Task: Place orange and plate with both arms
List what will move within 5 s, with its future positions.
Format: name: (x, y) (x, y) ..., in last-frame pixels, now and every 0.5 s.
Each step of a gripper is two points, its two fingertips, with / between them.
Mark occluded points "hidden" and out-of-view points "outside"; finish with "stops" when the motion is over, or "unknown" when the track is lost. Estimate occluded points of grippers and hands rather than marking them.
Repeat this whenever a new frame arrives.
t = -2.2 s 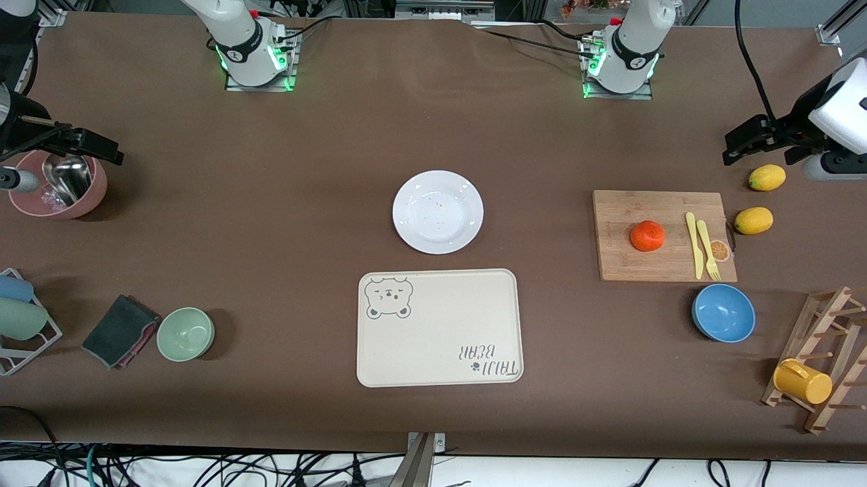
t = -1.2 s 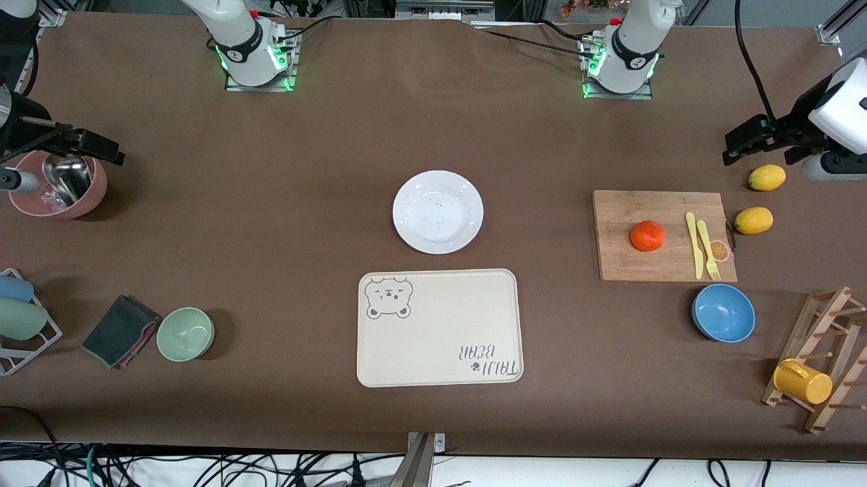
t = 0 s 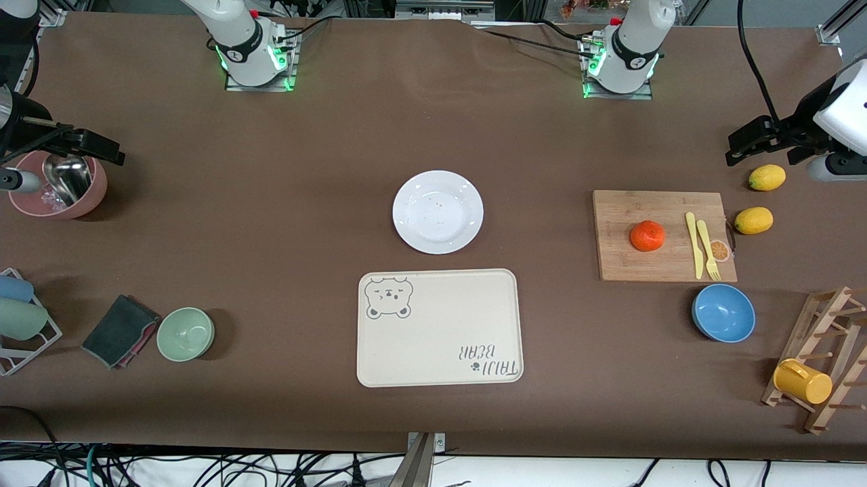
robot's left gripper: (730, 159)/(787, 158) (730, 159)/(787, 158) (730, 159)/(787, 158) (730, 159)/(787, 158) (730, 159)/(787, 158) (730, 159)/(787, 158) (730, 159)/(787, 158) (730, 159)/(787, 158) (730, 159)/(787, 158) (721, 169)/(776, 168) (718, 173)/(773, 172)

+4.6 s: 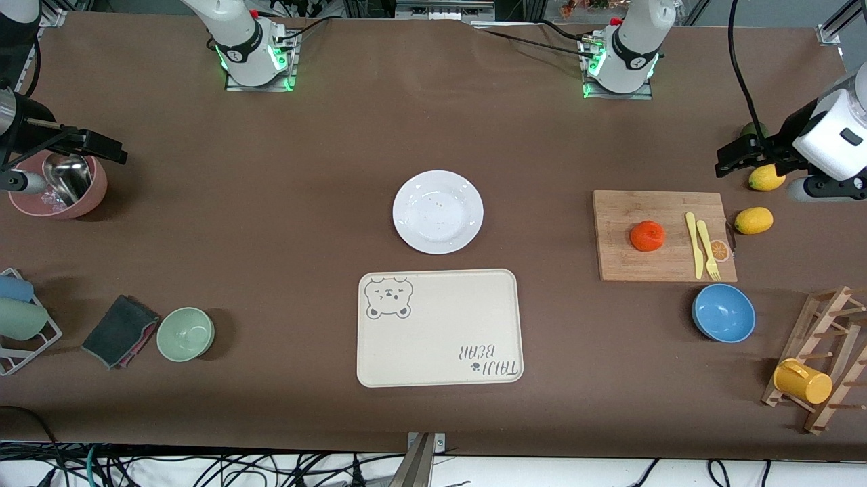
orange: (648, 235) (648, 235) (648, 235) (648, 235) (648, 235) (648, 235) (646, 235) (646, 236) (646, 237) (636, 241) (601, 236)
robot's left gripper: (720, 170)/(775, 169) (717, 175)/(772, 174) (705, 190)/(756, 189) (695, 208)/(740, 204) (662, 220)/(701, 216) (644, 228)/(680, 224) (635, 228)/(670, 225) (632, 230)/(666, 228) (629, 231)/(664, 228) (631, 232)/(658, 230) (587, 230)/(615, 232)

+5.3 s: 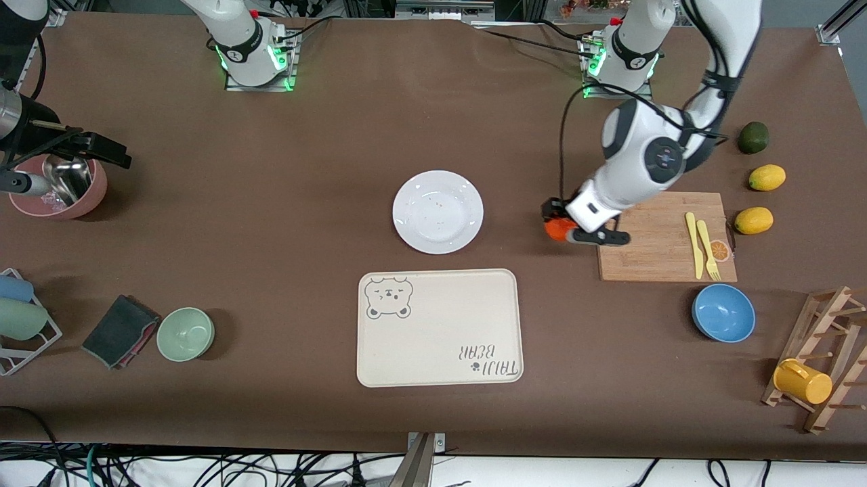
orange: (561, 226) (473, 190) (432, 189) (434, 210) (440, 216) stops
robot's left gripper: (544, 217)/(571, 219) (457, 182)/(485, 181) (410, 183)/(437, 179) (421, 206)/(447, 200) (424, 209)/(451, 203) (435, 221)/(469, 212) (566, 206)/(605, 199) (703, 175)/(751, 178) (736, 174)/(791, 175) (733, 182)/(787, 181) (755, 188)/(804, 184)
robot's right gripper: (76, 156)/(126, 163) (77, 156)/(127, 163) (77, 156)/(128, 163) (77, 156)/(128, 163) (77, 156)/(128, 163) (77, 156)/(128, 163) (80, 157)/(131, 164) (134, 172)/(184, 173) (235, 204)/(278, 199) (297, 227)/(331, 227) (336, 219)/(365, 221)

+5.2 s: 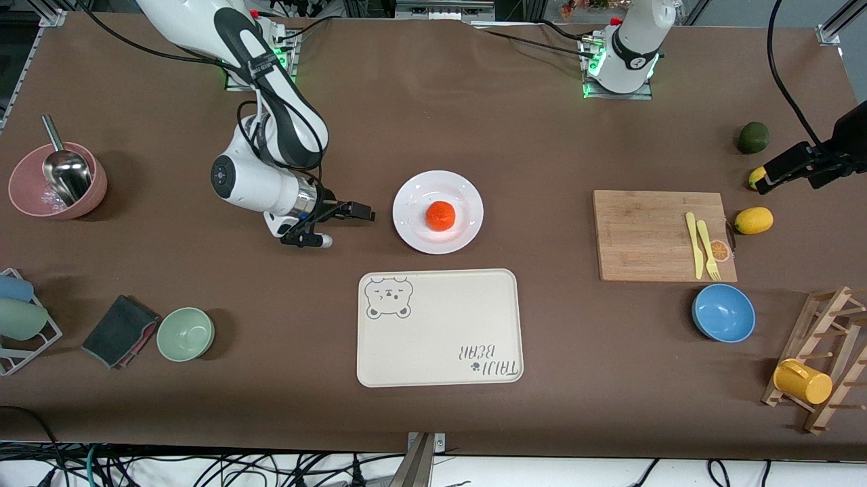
orange: (440, 216) (440, 216) (440, 216) (441, 219) (443, 223) (445, 227) (445, 235) (445, 249) (442, 272) (438, 304) (434, 335)
white plate: (438, 212) (438, 212) (438, 212) (439, 213) (441, 213) (443, 214) (444, 220) (442, 232) (440, 254) (437, 286) (434, 317)
robot's right gripper: (343, 216)/(371, 217) (364, 214)/(387, 213) (381, 217)/(404, 214) (389, 222)/(413, 220) (399, 225)/(411, 222) (404, 225)/(407, 224) (405, 226)/(407, 225) (404, 239)/(405, 239) (404, 249)/(405, 249) (399, 278)/(400, 278) (390, 316)/(391, 316)

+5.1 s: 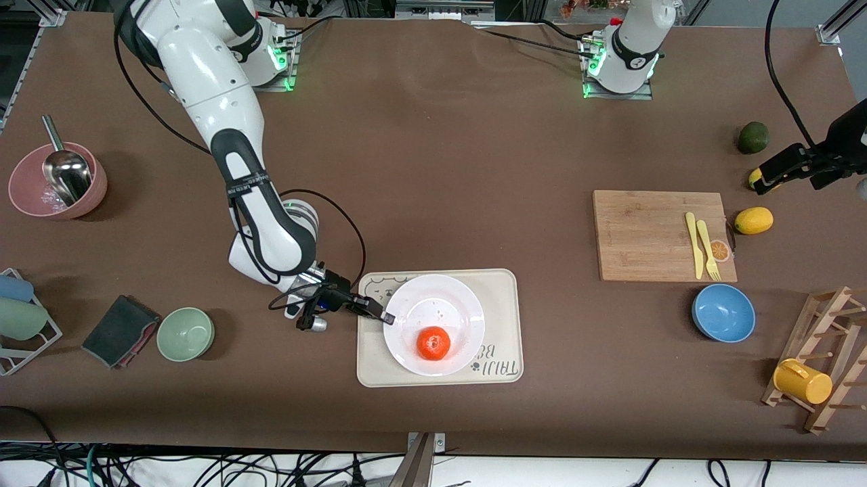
robot's right gripper: (391, 320)/(392, 320) (392, 324)/(394, 324) (381, 324)/(397, 321) (377, 328)/(396, 322) (353, 312)/(378, 301) (257, 271)/(288, 256) (178, 237)/(220, 226) (150, 209)/(198, 202) (111, 181)/(164, 176) (89, 177)/(140, 177) (85, 182)/(133, 183)

